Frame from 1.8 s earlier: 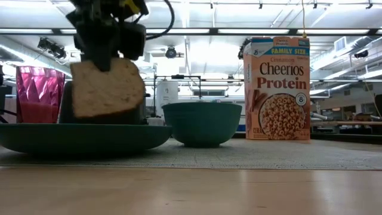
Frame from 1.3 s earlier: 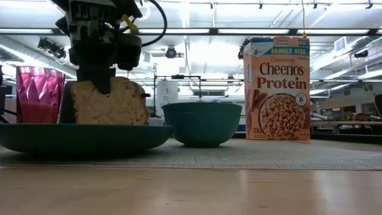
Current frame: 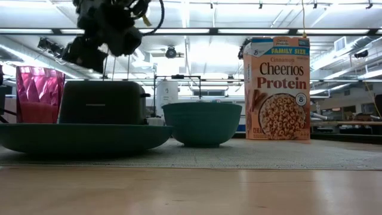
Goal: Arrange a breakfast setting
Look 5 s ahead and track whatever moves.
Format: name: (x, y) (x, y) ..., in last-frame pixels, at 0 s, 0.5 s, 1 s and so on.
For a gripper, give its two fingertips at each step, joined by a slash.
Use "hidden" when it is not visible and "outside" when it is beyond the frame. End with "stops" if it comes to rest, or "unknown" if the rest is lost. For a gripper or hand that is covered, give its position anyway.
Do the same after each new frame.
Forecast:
pink translucent cup: (39, 102) (39, 102) (39, 102) (48, 103) (52, 105) (55, 106) (57, 107) (57, 107) (55, 101) (69, 74) (102, 49)
robot's left gripper: (101, 71)/(116, 53) (98, 29)/(112, 22) (63, 55)/(76, 55) (54, 80)/(69, 80) (45, 79)/(58, 81) (55, 75)/(69, 78) (72, 74)/(84, 74) (66, 84)/(78, 85) (61, 97)/(63, 98) (84, 55)/(84, 55) (121, 2)/(122, 2)

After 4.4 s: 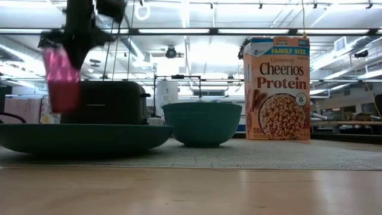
pink translucent cup: (62, 79) (96, 54) (129, 29) (155, 16) (171, 21) (177, 19) (188, 16) (233, 29) (272, 63) (260, 81) (246, 99)
robot's left gripper: (76, 69)/(76, 69) (113, 10)/(113, 10) outside outside outside outside outside outside outside outside (166, 1)/outside
robot's right gripper: outside outside outside/(186, 4) (164, 13)/(167, 28) (168, 13)/(169, 31) (168, 13)/(169, 33) (171, 4)/(174, 24) (232, 27)/(231, 44) (259, 73)/(265, 79) (247, 92)/(254, 96) (235, 112)/(241, 113)

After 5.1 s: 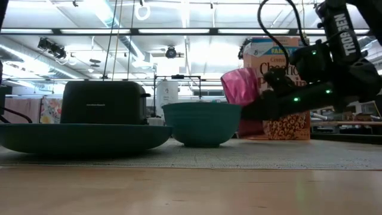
pink translucent cup: (244, 101) (248, 105) (253, 107) (255, 107) stops
robot's left gripper: outside outside (159, 0)/outside (155, 4)/outside (153, 11)/(164, 4) (147, 10)/(157, 3) outside outside outside outside outside
robot's right gripper: (233, 113)/(239, 114) (236, 119)/(243, 119) (242, 121)/(248, 120) (253, 124)/(258, 125) (265, 127)/(269, 130) (281, 132)/(283, 139) (327, 75)/(311, 96) (307, 36)/(293, 62) (308, 22)/(293, 55) stops

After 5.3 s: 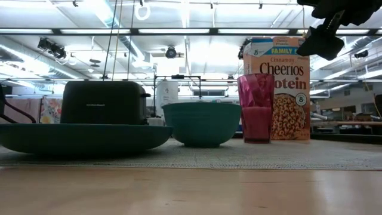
red apple: hidden hidden hidden hidden hidden hidden hidden hidden hidden (63, 42) (100, 77)
robot's left gripper: outside outside outside outside outside outside outside outside outside outside (108, 65)/(109, 65)
robot's right gripper: (310, 20)/(297, 55) (310, 20)/(296, 55) (310, 21)/(298, 56) (308, 20)/(298, 56) (302, 23)/(295, 58) (293, 25)/(289, 59) (290, 26)/(287, 59) (292, 25)/(288, 59) (278, 24)/(278, 55) (262, 1)/(262, 36) outside/(261, 19)

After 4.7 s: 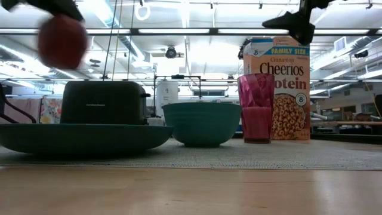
red apple: (63, 42) (125, 100) (144, 113) (141, 118) (138, 122) (136, 122) stops
robot's left gripper: (83, 25)/(83, 24) (134, 83)/(134, 83) (151, 99)/(152, 99) (149, 108)/(149, 108) (147, 108)/(148, 108) (143, 109)/(147, 108) (138, 105)/(147, 103) (160, 75)/(171, 71) (184, 64)/(195, 53) (196, 76)/(206, 63) (189, 93)/(197, 80)
robot's right gripper: outside/(261, 26) outside/(261, 10) outside outside outside outside outside outside outside outside outside/(253, 4)

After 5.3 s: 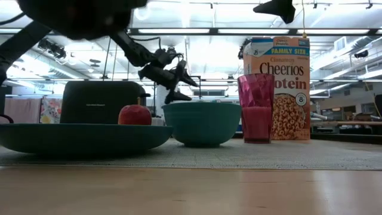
metal utensil: hidden hidden hidden hidden (203, 96) (205, 52) (208, 8) hidden hidden hidden hidden
robot's left gripper: (193, 99)/(198, 86) (199, 107)/(202, 95) (202, 104)/(204, 99) (204, 102)/(205, 101) (207, 93)/(207, 93) (205, 49)/(205, 48) outside outside outside outside outside
robot's right gripper: outside/(252, 11) outside/(250, 14) outside/(250, 14) outside/(250, 14) outside/(250, 14) outside/(249, 12) outside outside outside outside outside

